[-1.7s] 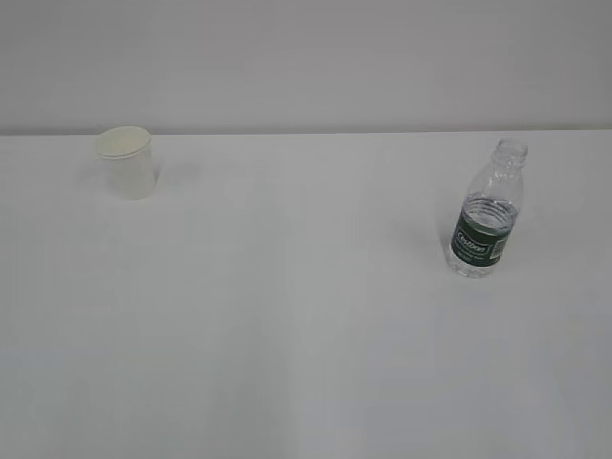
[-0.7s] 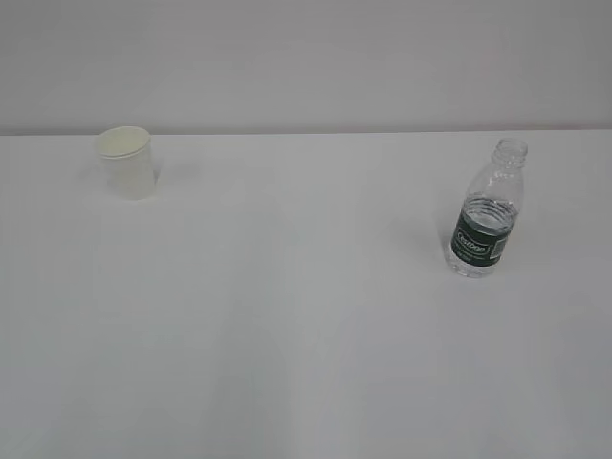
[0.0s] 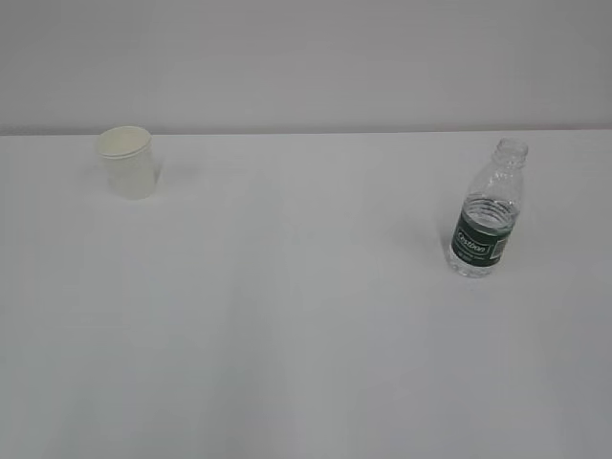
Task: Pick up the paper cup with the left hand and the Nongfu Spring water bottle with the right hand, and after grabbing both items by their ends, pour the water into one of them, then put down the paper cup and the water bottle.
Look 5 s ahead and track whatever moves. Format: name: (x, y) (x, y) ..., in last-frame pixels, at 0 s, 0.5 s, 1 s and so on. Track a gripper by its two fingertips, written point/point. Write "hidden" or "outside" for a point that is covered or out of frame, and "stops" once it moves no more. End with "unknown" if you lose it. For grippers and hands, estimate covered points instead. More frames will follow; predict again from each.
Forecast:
robot's left gripper: outside outside outside outside outside/(29, 96) (9, 130)/(55, 128) (40, 162)/(84, 163) (57, 200)/(98, 201) stops
robot's right gripper: outside outside outside outside (593, 184)/outside (512, 222)/(569, 213) (491, 271)/(540, 263) (473, 262)/(523, 254) (464, 263)/(519, 256) (455, 247)/(509, 242) (449, 236)/(501, 231)

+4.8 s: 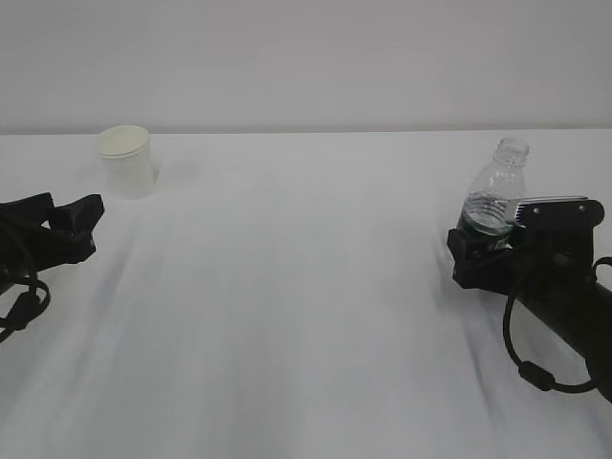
clear water bottle with green label: (488, 212) (488, 212) (488, 212) (489, 211) (492, 210) (494, 205) (494, 196) (495, 188) (511, 186) (523, 198) (524, 207)
robot's left gripper: (58, 201)/(98, 202) (58, 201)/(98, 202) (58, 201)/(98, 202) (58, 201)/(98, 202) (58, 201)/(98, 202) (58, 201)/(97, 202) (59, 202)/(98, 203) (59, 207)/(98, 208) (57, 207)/(96, 208) (63, 204)/(99, 205) (75, 210)/(130, 214)
robot's right gripper: (451, 237)/(504, 232) (445, 238)/(497, 234) (444, 225)/(495, 222) (449, 225)/(496, 222) (454, 224)/(490, 222) (458, 224)/(487, 223) (458, 225)/(486, 223) (460, 207)/(489, 202) (477, 207)/(508, 199) (487, 225)/(519, 216) (481, 228)/(513, 218)

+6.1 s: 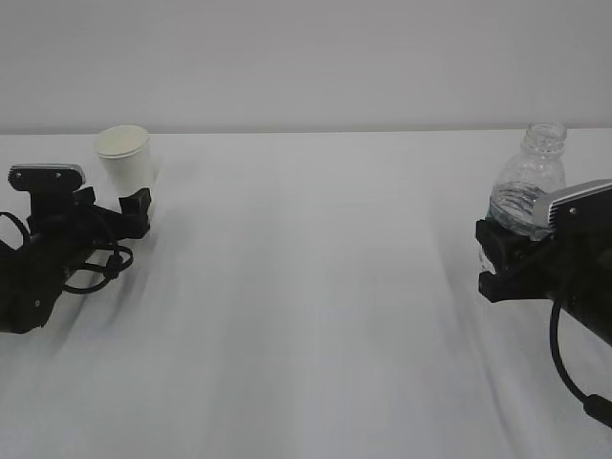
white paper cup: (127, 163) (129, 162) (134, 159) (140, 156) (144, 155) stops
robot's left gripper: (99, 193)/(147, 194) (113, 179)/(159, 181) (117, 166)/(163, 168) (125, 166)/(170, 170) (129, 161)/(173, 166) (129, 166)/(173, 170) (131, 143)/(175, 148) (132, 148)/(175, 153) (134, 149)/(172, 153) (139, 149)/(167, 152) (142, 152)/(170, 156)

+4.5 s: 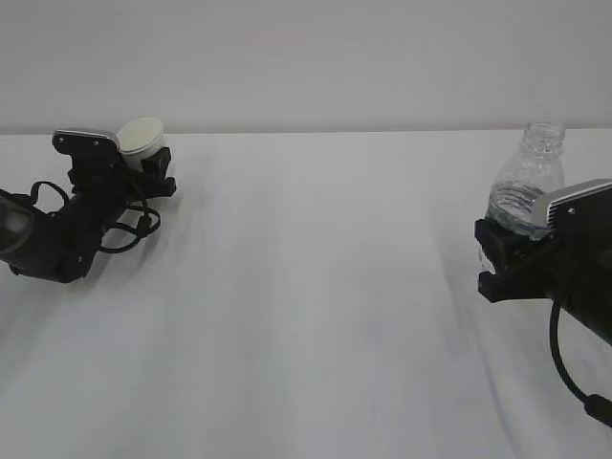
white paper cup: (142, 153) (146, 156) (131, 136) (170, 150) (250, 190) (311, 221) (353, 242) (386, 262) (399, 273) (411, 283) (420, 288)
clear water bottle with green label: (519, 207) (519, 207) (520, 207) (520, 206) (521, 205) (532, 206) (552, 206) (571, 186) (583, 193) (595, 201) (595, 202)
robot's left gripper: (139, 149)/(167, 152) (142, 152)/(170, 156) (129, 131)/(159, 136) (176, 146)/(201, 156) (255, 184)/(271, 201) (330, 217)/(345, 239) (359, 232)/(374, 258) (391, 251)/(407, 281) (410, 263)/(426, 295) (412, 269)/(427, 302) (438, 290)/(453, 327)
robot's right gripper: (480, 228)/(511, 218) (480, 228)/(511, 218) (481, 228)/(513, 218) (481, 228)/(513, 218) (482, 228)/(514, 218) (483, 227)/(515, 217) (509, 217)/(544, 208) (524, 209)/(561, 199) (539, 217)/(576, 207) (552, 232)/(589, 220) (552, 235)/(589, 219)

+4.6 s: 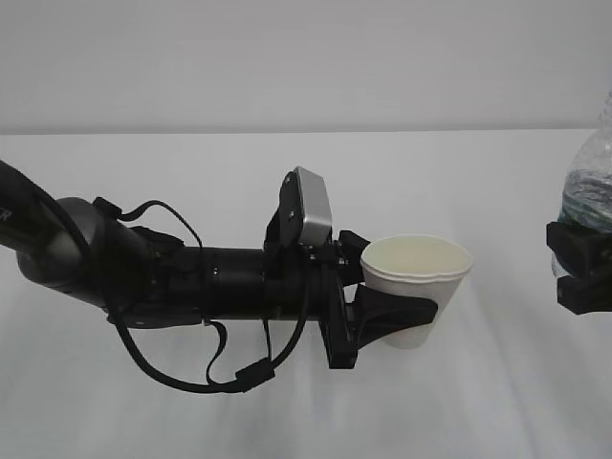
white paper cup: (414, 286) (423, 289) (432, 292) (436, 296) (437, 300) (438, 304) (441, 306) (442, 308) (445, 312) (456, 321) (466, 317)
clear water bottle with green label: (599, 203) (593, 202) (588, 201) (582, 203) (575, 206) (568, 209) (564, 219) (562, 227) (560, 232) stops
robot's left gripper: (421, 276)/(436, 311) (437, 286)/(453, 323) (438, 283)/(454, 319) (438, 281)/(455, 318) (439, 282)/(455, 319) (441, 291)/(455, 330) (444, 290)/(458, 330) (446, 296)/(459, 336) (446, 297)/(459, 337) (470, 320)/(483, 364) (469, 298)/(485, 340)
robot's right gripper: (552, 233)/(590, 220) (551, 230)/(588, 212) (551, 231)/(586, 207) (552, 237)/(584, 210) (554, 242)/(582, 209) (556, 242)/(580, 207) (561, 243)/(579, 205) (563, 244)/(578, 204) stops

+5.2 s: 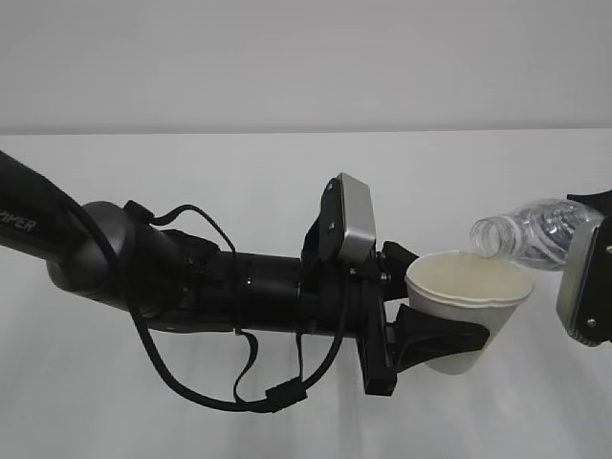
clear water bottle with green label: (560, 235) (560, 237) (560, 229) (560, 229) (563, 225) (565, 222) (565, 221) (565, 220) (566, 220) (566, 220) (567, 214)
robot's right gripper: (566, 241)/(575, 200) (568, 240)/(574, 199) (568, 228)/(575, 187) (570, 226)/(574, 186) (572, 219)/(576, 180) (575, 217)/(580, 177) (576, 214)/(580, 174) (576, 214)/(580, 174) (577, 213)/(580, 174) (577, 212)/(580, 173) (578, 206)/(582, 167)

